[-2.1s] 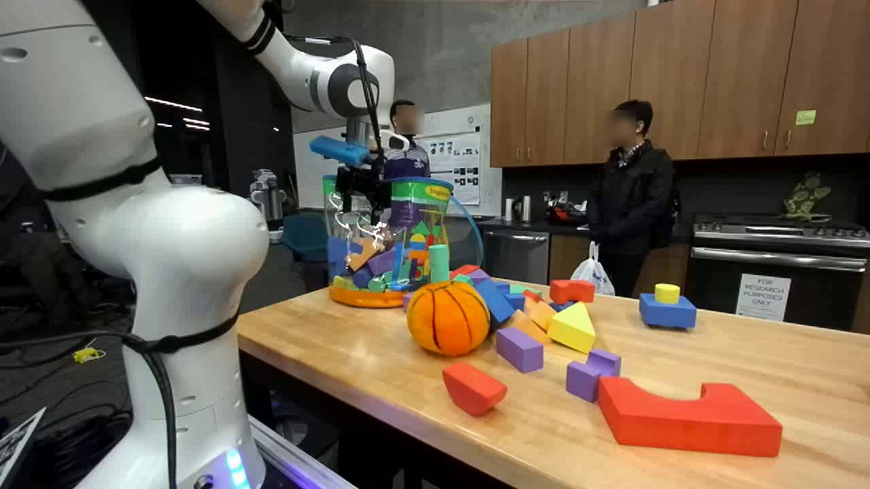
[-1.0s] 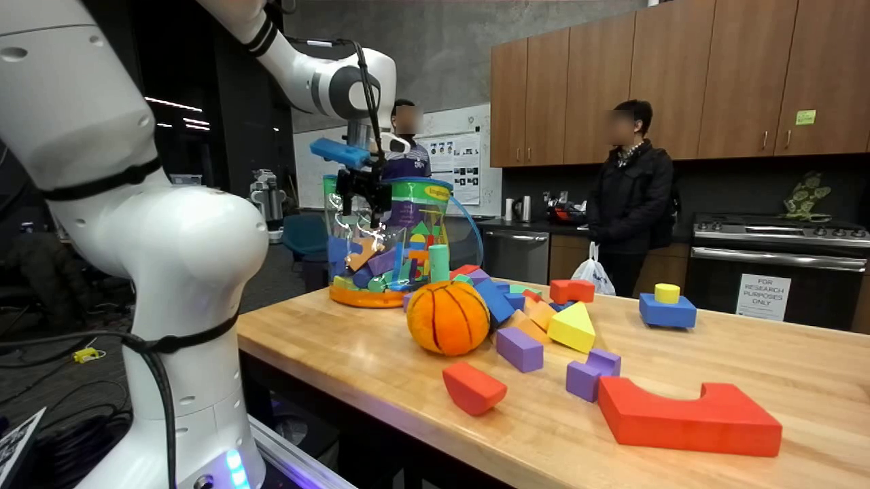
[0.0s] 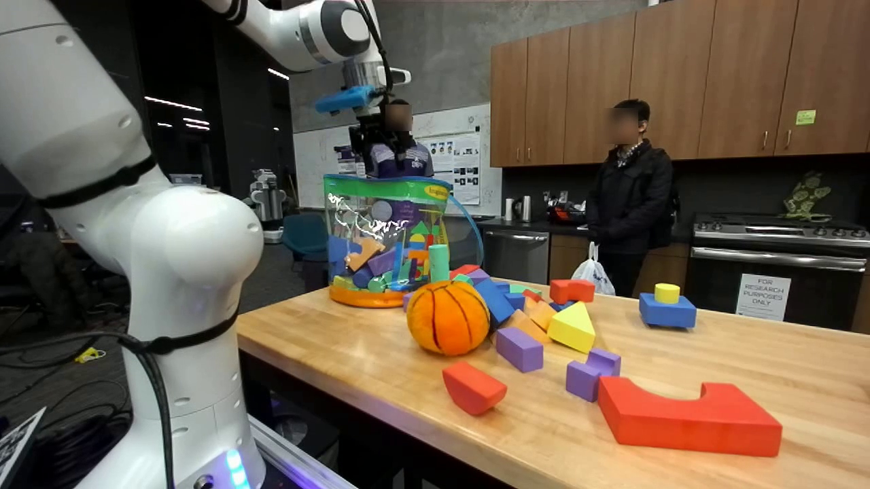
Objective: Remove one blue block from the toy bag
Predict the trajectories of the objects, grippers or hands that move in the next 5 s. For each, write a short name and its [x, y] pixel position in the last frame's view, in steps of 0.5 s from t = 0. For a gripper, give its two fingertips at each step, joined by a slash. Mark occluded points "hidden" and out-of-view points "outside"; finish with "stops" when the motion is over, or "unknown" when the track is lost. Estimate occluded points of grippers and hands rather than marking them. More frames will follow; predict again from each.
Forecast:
gripper: [401, 174]/[372, 175] [405, 132]/[376, 137] [405, 164]/[378, 167] [404, 194]/[378, 196] [398, 215]/[371, 215] [398, 215]/[371, 215] [401, 200]/[374, 202] [400, 206]/[373, 208] [403, 227]/[376, 227] [409, 233]/[383, 233] [410, 239]/[384, 238]

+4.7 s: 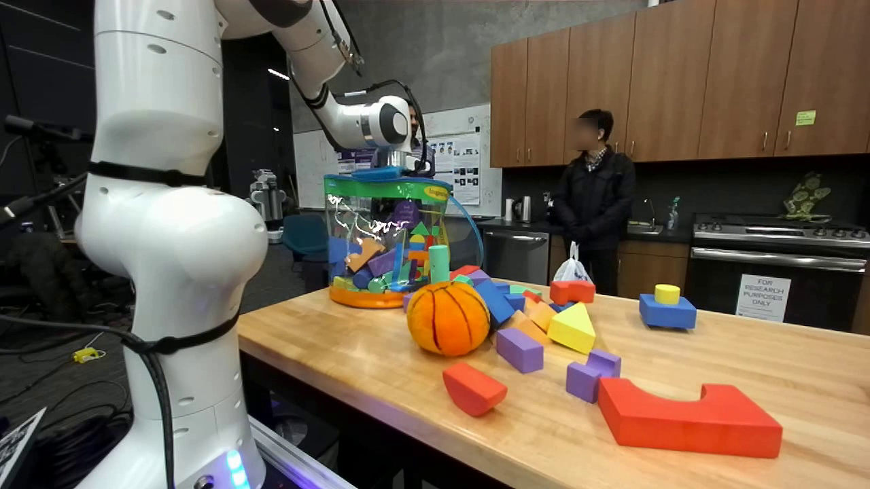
gripper: [410, 238]/[384, 237] [410, 239]/[384, 238] [410, 240]/[384, 239] [417, 242]/[391, 243] [430, 228]/[406, 237] [422, 226]/[399, 237] [418, 236]/[395, 248] [419, 243]/[397, 253] [416, 250]/[392, 255] [407, 257]/[396, 259] [406, 257]/[400, 258]

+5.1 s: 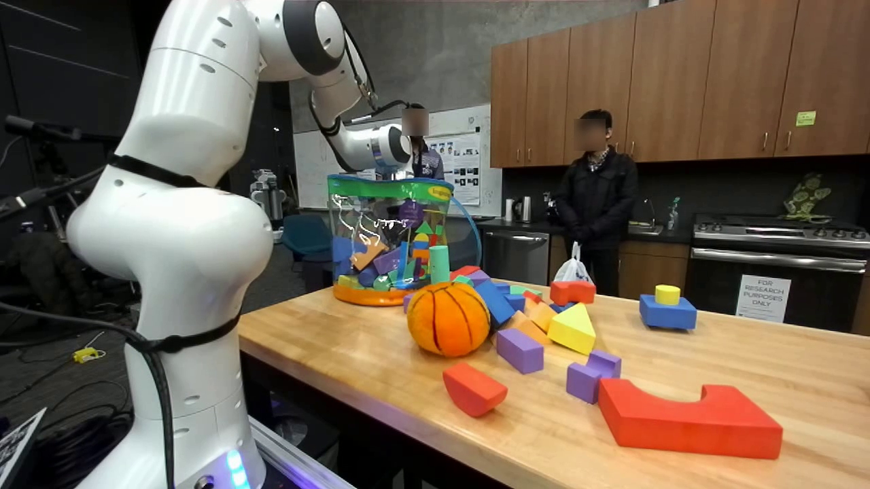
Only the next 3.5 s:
blue foam block: hidden hidden hidden [418, 204] [428, 184] [442, 179] [460, 190] [478, 200]
gripper: [406, 256]/[400, 257] [409, 246]/[404, 246] [410, 233]/[406, 233] [415, 206]/[411, 208] [420, 189]/[416, 190] [435, 174]/[431, 175] [449, 166]/[445, 166] [466, 197]/[462, 196]

